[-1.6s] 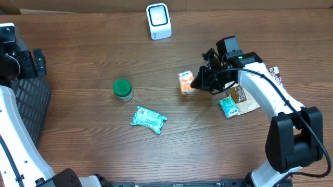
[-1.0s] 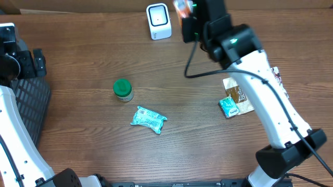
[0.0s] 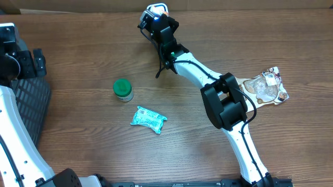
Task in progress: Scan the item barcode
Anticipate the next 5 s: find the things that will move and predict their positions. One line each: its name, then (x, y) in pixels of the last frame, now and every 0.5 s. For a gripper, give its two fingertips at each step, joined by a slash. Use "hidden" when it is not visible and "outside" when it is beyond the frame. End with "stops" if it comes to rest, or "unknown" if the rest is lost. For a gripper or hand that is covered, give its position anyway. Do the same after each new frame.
small orange tissue pack: (163, 17) (163, 19) (175, 36) (205, 76) (231, 96) (242, 103) (242, 105) (242, 105) (242, 105) hidden hidden
teal wipes packet: (149, 119) (149, 119) (149, 119) (149, 119) (149, 119) (149, 119) (149, 119) (149, 120) (149, 120) (158, 116) (170, 110)
robot's right gripper: (165, 16)/(165, 16) (165, 16)/(165, 16) (170, 28)/(170, 28) (201, 78)/(201, 78) (241, 95)/(241, 95) (243, 93)/(255, 98) (196, 95)/(203, 95) (157, 117)/(157, 117) (153, 124)/(156, 123) (148, 125)/(160, 122) (167, 102)/(179, 100)

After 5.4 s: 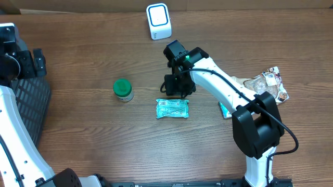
teal wipes packet: (172, 109) (172, 109) (174, 110) (174, 110) (174, 110) (174, 110) (173, 110) (171, 111) (171, 110) (176, 105) (182, 100)
robot's right gripper: (167, 93)/(177, 92) (158, 95)/(167, 96) (184, 89)/(198, 90) (188, 108)/(199, 111) (179, 105)/(189, 107) (182, 103)/(191, 105) (179, 111)/(189, 113) (173, 106)/(180, 109) (176, 109)/(177, 110) (186, 97)/(187, 97) (199, 97)/(200, 97)

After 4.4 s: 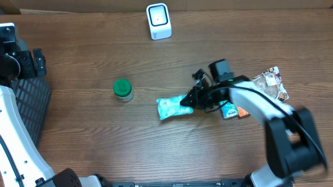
teal wipes packet: (175, 106) (181, 101) (187, 96) (191, 93) (192, 94) (192, 58) hidden hidden hidden hidden (168, 34)
robot's right gripper: (183, 102)/(184, 103) (197, 96)/(198, 96) (204, 97)/(205, 97) (197, 94)/(197, 94) (198, 97)/(199, 97) (205, 58)/(206, 58) outside outside (168, 1)/(168, 1) (169, 4)/(169, 4) (173, 15)/(173, 14)

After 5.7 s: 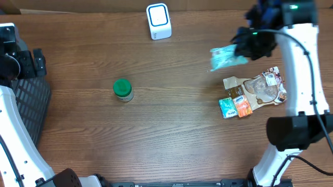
teal wipes packet: (229, 57) (249, 79) (253, 87) (255, 90) stops
white jar with green lid: (123, 90) (123, 90) (123, 90) (123, 90) (123, 90) (123, 90) (123, 90) (126, 90) (139, 93) (152, 96) (167, 100)
robot's right gripper: (237, 54)/(237, 54) (257, 76)/(257, 76) (255, 79)/(274, 89) (234, 66)/(258, 75) (145, 70)/(169, 61) (116, 83)/(135, 70) (113, 96)/(131, 81) (115, 95)/(129, 83) (121, 97)/(133, 86) (149, 99)/(159, 86) (159, 103)/(170, 90)

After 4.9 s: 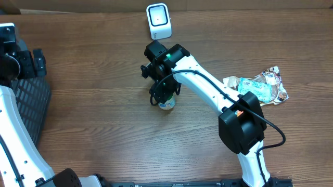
robot's right gripper: (158, 101)/(169, 89) (160, 101)/(176, 89) (157, 92)/(182, 93) (159, 97)/(178, 100) (161, 100)/(176, 99) (161, 101)/(168, 87) (161, 110)/(165, 88) (156, 107)/(171, 89) (155, 104)/(172, 89) (155, 102)/(172, 88) (154, 100)/(171, 85)

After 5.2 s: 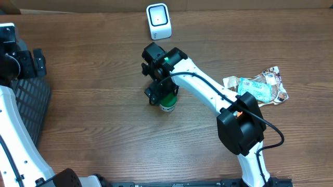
white jar with green lid: (168, 101) (168, 101) (168, 100) (171, 104) (170, 89) (177, 67) (176, 55) (169, 55) (162, 41) (160, 17) (160, 5)
robot's right gripper: (155, 101)/(171, 86) (161, 104)/(176, 89) (162, 105)/(176, 91) (165, 106)/(176, 96) (159, 91)/(171, 84) (182, 59)/(188, 62) (183, 48)/(183, 55) (172, 61)/(181, 60) (158, 35)/(172, 26) (157, 8)/outside (158, 15)/(165, 3)

